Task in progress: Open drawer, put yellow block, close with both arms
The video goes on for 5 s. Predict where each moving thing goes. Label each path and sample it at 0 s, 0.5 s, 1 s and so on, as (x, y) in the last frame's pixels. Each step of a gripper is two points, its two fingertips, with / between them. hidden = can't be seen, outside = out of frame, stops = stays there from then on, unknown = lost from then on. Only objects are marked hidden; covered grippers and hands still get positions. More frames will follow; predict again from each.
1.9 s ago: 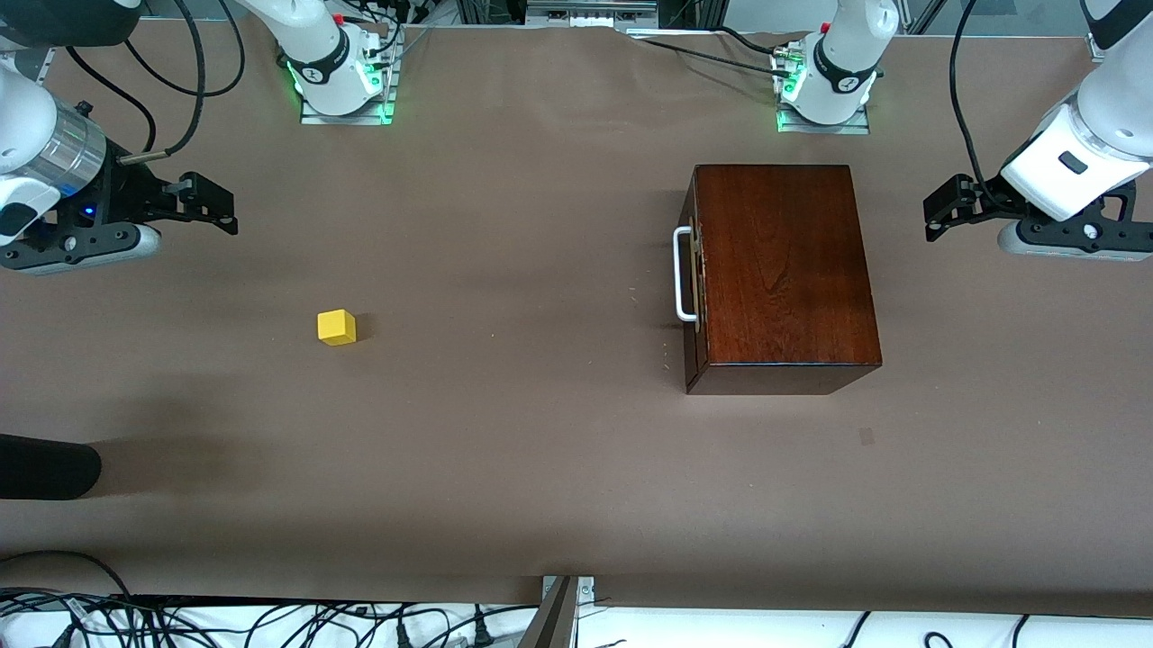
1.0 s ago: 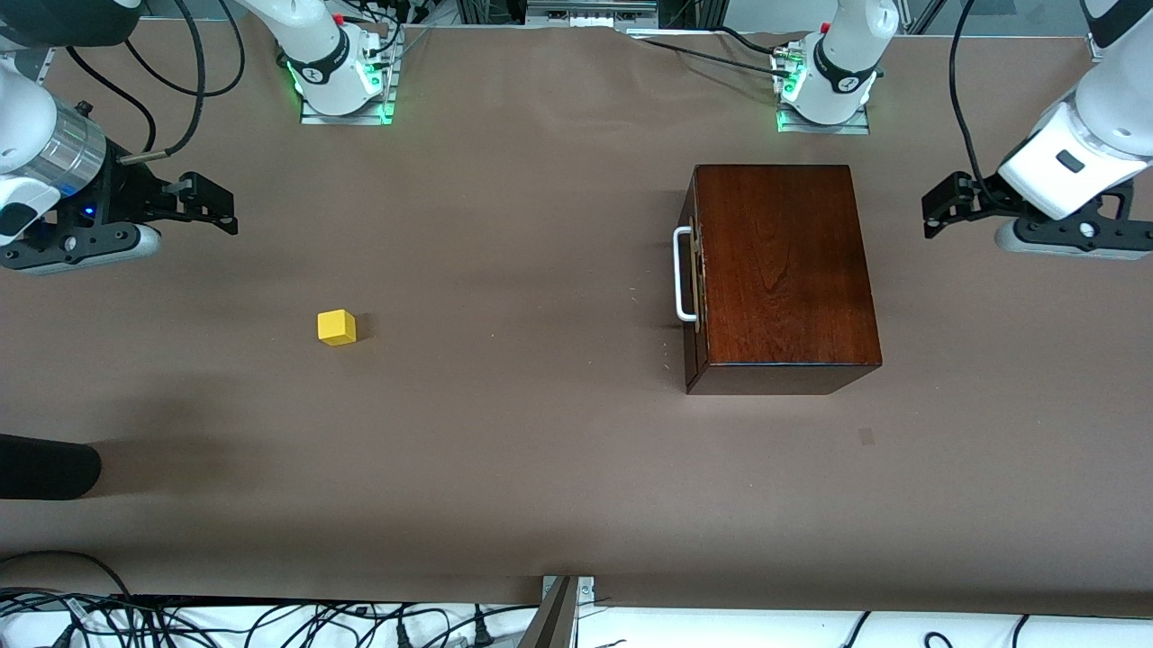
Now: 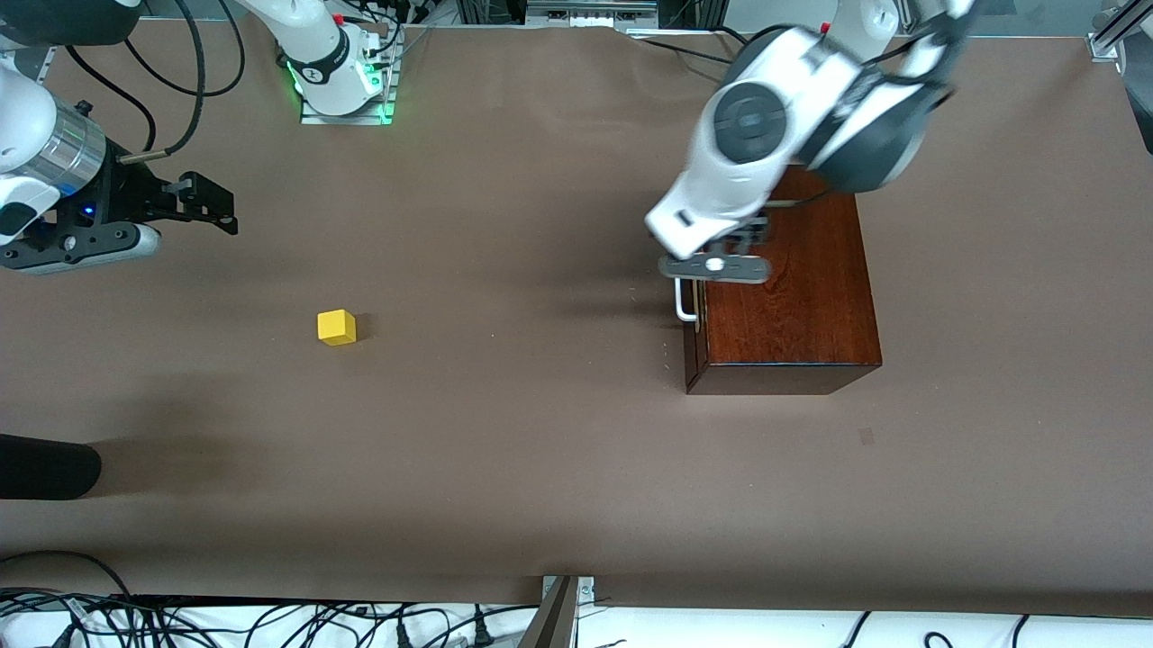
wooden drawer with white handle: (760, 275) (760, 275) (760, 275) (760, 275) (756, 275) (725, 275) (716, 275) stops
robot's left gripper: (673, 238)/(733, 242) (630, 276)/(683, 276) (637, 284)/(689, 284) (631, 275)/(681, 274) (632, 279)/(680, 277) (597, 272)/(645, 270) (581, 276)/(630, 274) (581, 276)/(633, 271) (665, 246)/(729, 240) (821, 239)/(893, 246) (936, 237)/(1010, 244)
robot's right gripper: (161, 241)/(232, 229) (161, 241)/(232, 229) (161, 241)/(232, 229) (161, 241)/(232, 229) (161, 241)/(232, 229) (159, 242)/(229, 230) (156, 243)/(227, 232) (162, 250)/(231, 238) (189, 270)/(255, 258) (240, 305)/(297, 297) (274, 326)/(326, 319)

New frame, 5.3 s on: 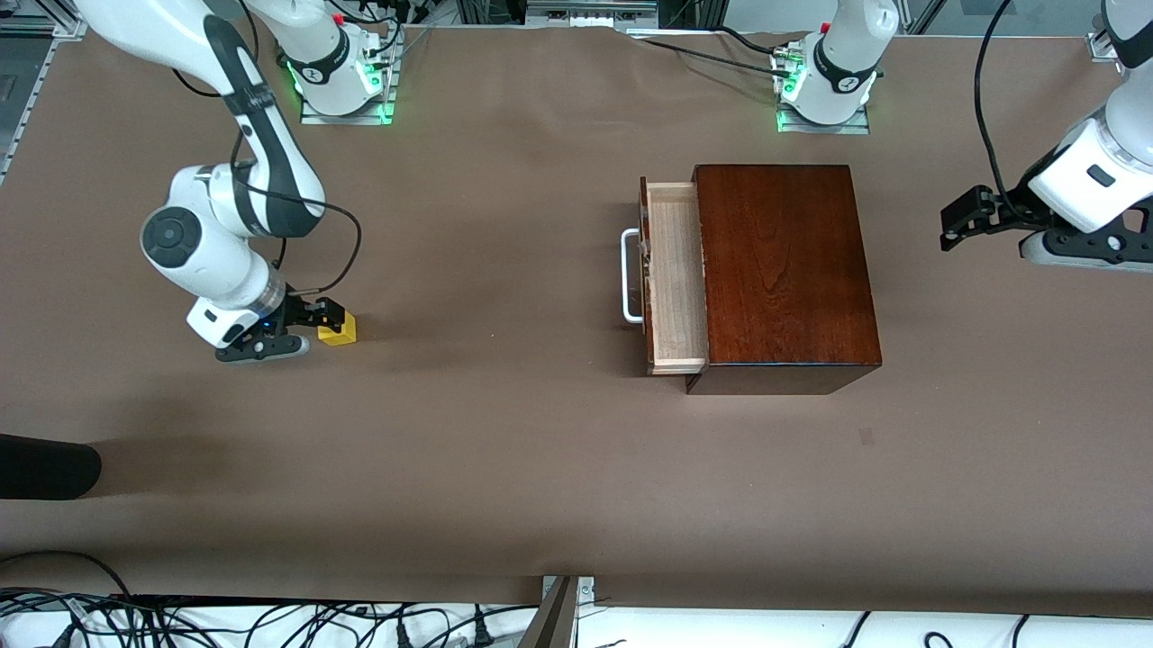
yellow block: (337, 328) (337, 328) (337, 328) (359, 328) (401, 329) (470, 308) (563, 266) (612, 250) (638, 247) (663, 244) (670, 246)
robot's right gripper: (286, 335)/(335, 328) (304, 335)/(351, 329) (320, 331)/(348, 327) (325, 347)/(353, 341) (364, 344)/(395, 332) (480, 302)/(507, 281) (559, 275)/(576, 249) (626, 254)/(632, 227) (661, 247)/(661, 221) (670, 249)/(670, 224) (674, 254)/(672, 229)

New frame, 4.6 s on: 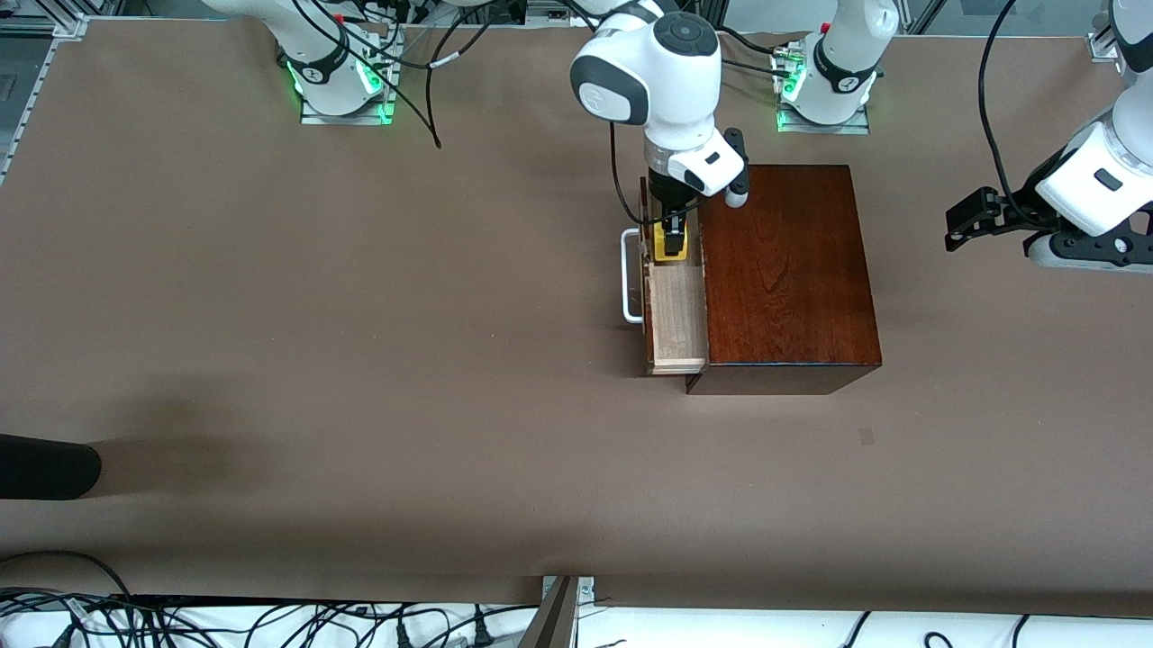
robot's left gripper: (950, 243)/(1023, 248) (950, 243)/(1023, 248) (950, 243)/(1023, 248) (946, 240)/(1019, 246) (943, 236)/(1016, 242) (943, 237)/(1015, 243) (917, 213)/(987, 222) (812, 176)/(862, 220) (669, 198)/(701, 250) (600, 237)/(607, 289) (610, 253)/(609, 301)
robot's right gripper: (671, 253)/(671, 228) (673, 255)/(672, 231) (670, 261)/(668, 237) (670, 263)/(667, 239) (669, 272)/(664, 231) (689, 262)/(688, 220) (635, 309)/(652, 259) (441, 370)/(489, 314) (263, 371)/(327, 327) (202, 269)/(271, 241) (150, 249)/(220, 231)

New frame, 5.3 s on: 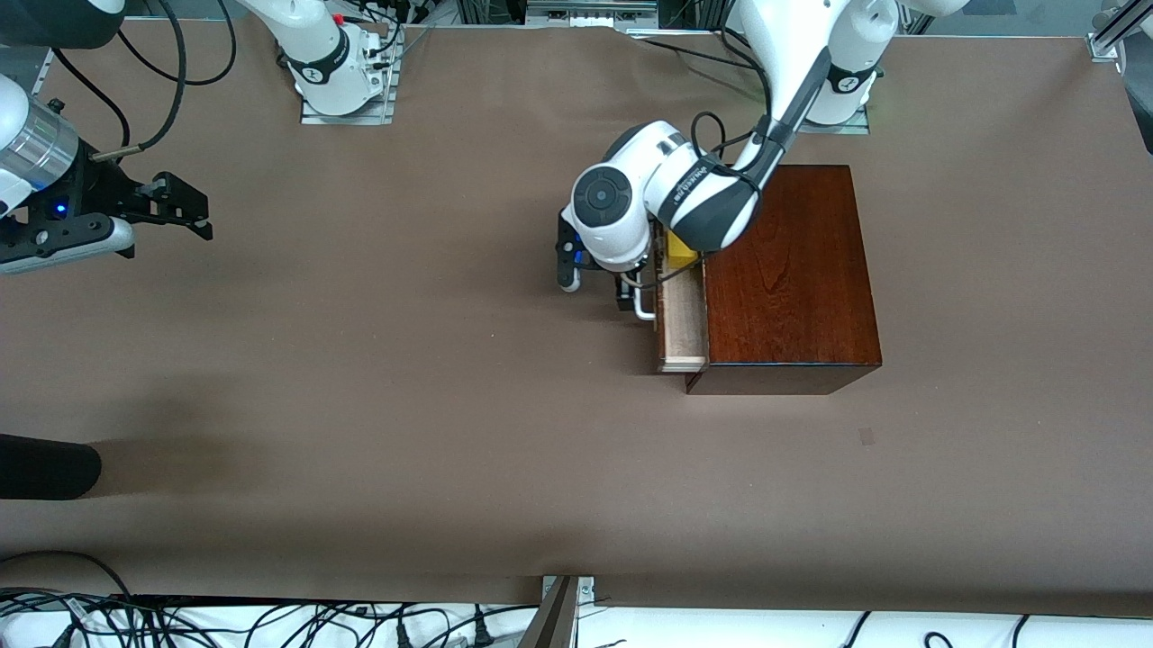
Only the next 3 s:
wooden drawer with white handle: (722, 275) (760, 275) stops
robot's left gripper: (633, 249)/(633, 297) (669, 245)/(672, 295) (666, 242)/(670, 293) (723, 195)/(759, 246) (895, 246)/(960, 283) (960, 262)/(1035, 269) (951, 254)/(1024, 259)

